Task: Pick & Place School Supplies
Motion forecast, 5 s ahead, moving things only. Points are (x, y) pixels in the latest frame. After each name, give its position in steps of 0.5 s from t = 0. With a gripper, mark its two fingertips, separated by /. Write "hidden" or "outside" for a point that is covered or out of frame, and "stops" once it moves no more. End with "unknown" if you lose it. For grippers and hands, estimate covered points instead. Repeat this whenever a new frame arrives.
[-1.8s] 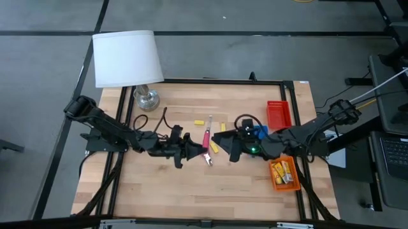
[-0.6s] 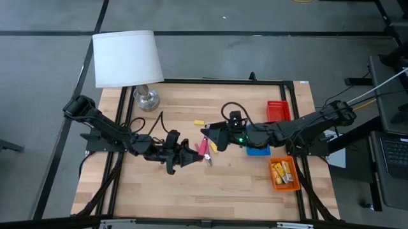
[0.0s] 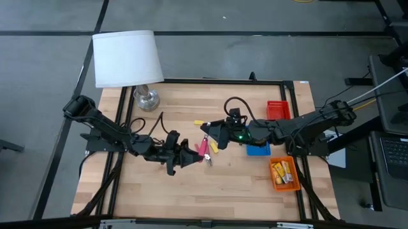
pink-handled pliers: (205, 142) (205, 143) (204, 146) (221, 134) hidden hidden (280, 118) (279, 114) (277, 114) stops
robot's left gripper: (204, 156)/(204, 157) (204, 156)/(204, 158) (203, 166)/(201, 172) (200, 173)/(198, 180) (200, 169)/(199, 175) (202, 164)/(201, 169) (204, 157)/(204, 162) (204, 155)/(204, 159) stops
robot's right gripper: (201, 128)/(202, 126) (201, 127)/(202, 126) (202, 125)/(203, 125) (220, 117)/(222, 117) (261, 116)/(263, 115) (281, 110)/(283, 110) (283, 102)/(285, 102) (285, 94)/(287, 94) (279, 100)/(281, 100) (277, 100)/(280, 100) (271, 99)/(276, 99)

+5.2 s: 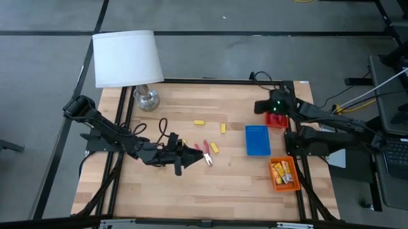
robot's left gripper: (203, 152)/(204, 156) (193, 157)/(195, 163) (185, 155)/(185, 162) (169, 173)/(170, 179) (157, 179)/(159, 185) (156, 181)/(158, 187) stops
robot's right gripper: (255, 104)/(259, 103) (238, 127)/(239, 126) (224, 149)/(222, 142) (215, 146)/(212, 144) (207, 150)/(205, 150) (208, 149)/(205, 149) (206, 152)/(204, 151) (204, 157)/(199, 152) (192, 157)/(194, 151) (195, 157)/(198, 151) (196, 153)/(201, 148)

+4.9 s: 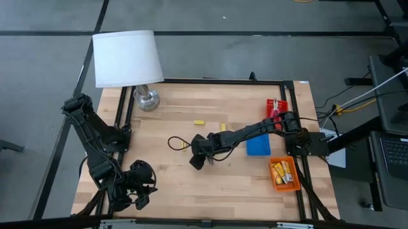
pink-handled pliers: (207, 153) (209, 151) (209, 151) (209, 151) hidden hidden hidden (276, 103) (277, 106) (277, 109) (277, 112)
robot's left gripper: (156, 183)/(157, 189) (156, 183)/(158, 189) (156, 182)/(158, 189) (157, 182)/(158, 189) (157, 181)/(159, 188) (161, 176)/(163, 182) (164, 171)/(166, 177) (167, 165)/(169, 171) (168, 162)/(171, 168) stops
robot's right gripper: (196, 154)/(200, 148) (198, 152)/(203, 148) (203, 148)/(208, 144) (204, 151)/(209, 147) (202, 151)/(203, 150) (206, 113)/(207, 112) (247, 96)/(249, 95) (272, 103)/(273, 104) (277, 96)/(276, 98) (277, 102)/(277, 104) (276, 106)/(275, 108)

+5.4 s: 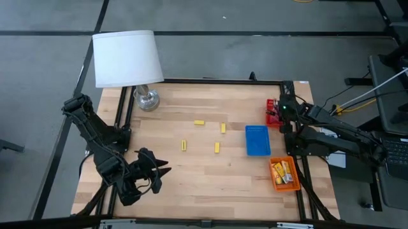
robot's left gripper: (169, 163)/(171, 168) (169, 163)/(172, 169) (169, 163)/(172, 169) (168, 162)/(171, 168) (166, 170)/(169, 176) (168, 170)/(170, 176) (171, 165)/(174, 170) (174, 162)/(177, 167) (175, 166)/(177, 172) stops
robot's right gripper: (277, 111)/(277, 112) (278, 110)/(278, 115) (271, 94)/(272, 100) (238, 110)/(238, 108) (231, 144)/(229, 141) (226, 131)/(224, 129) (224, 119)/(225, 117) (222, 124)/(225, 124) (219, 133)/(228, 135) (220, 128)/(229, 129) (218, 131)/(227, 130)

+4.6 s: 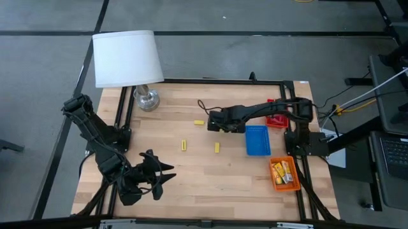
small yellow block: (223, 128) (223, 128) (223, 128) hidden hidden hidden hidden (261, 143) stops
robot's left gripper: (174, 168)/(176, 174) (174, 169)/(176, 175) (174, 169)/(176, 175) (174, 168)/(176, 174) (174, 165)/(176, 171) (174, 162)/(177, 168) (176, 161)/(178, 166) (176, 159)/(179, 165) (177, 156)/(180, 162) (175, 160)/(178, 165) (173, 163)/(175, 168)
robot's right gripper: (219, 129)/(227, 129) (218, 130)/(227, 129) (219, 130)/(224, 130) (216, 132)/(219, 132) (227, 125)/(230, 124) (255, 132)/(258, 132) (259, 142)/(262, 142) (255, 141)/(261, 141) (224, 144)/(230, 144) (214, 148)/(221, 148) (216, 147)/(223, 147)

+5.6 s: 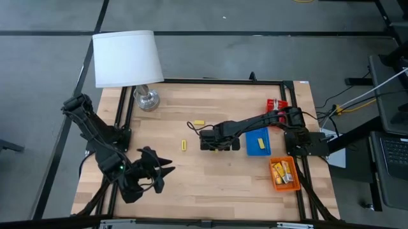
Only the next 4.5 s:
robot's left gripper: (172, 162)/(175, 167) (172, 159)/(175, 165) (170, 152)/(173, 157) (171, 151)/(175, 156) (175, 152)/(180, 153) (184, 143)/(189, 143) (183, 144)/(188, 144) (183, 145)/(188, 145) (178, 146)/(183, 146) (179, 146)/(181, 146)
robot's right gripper: (214, 149)/(220, 149) (217, 148)/(219, 148) (259, 147)/(261, 147) (261, 143)/(269, 143) (250, 142)/(260, 142) (246, 139)/(254, 137) (248, 138)/(256, 136) stops

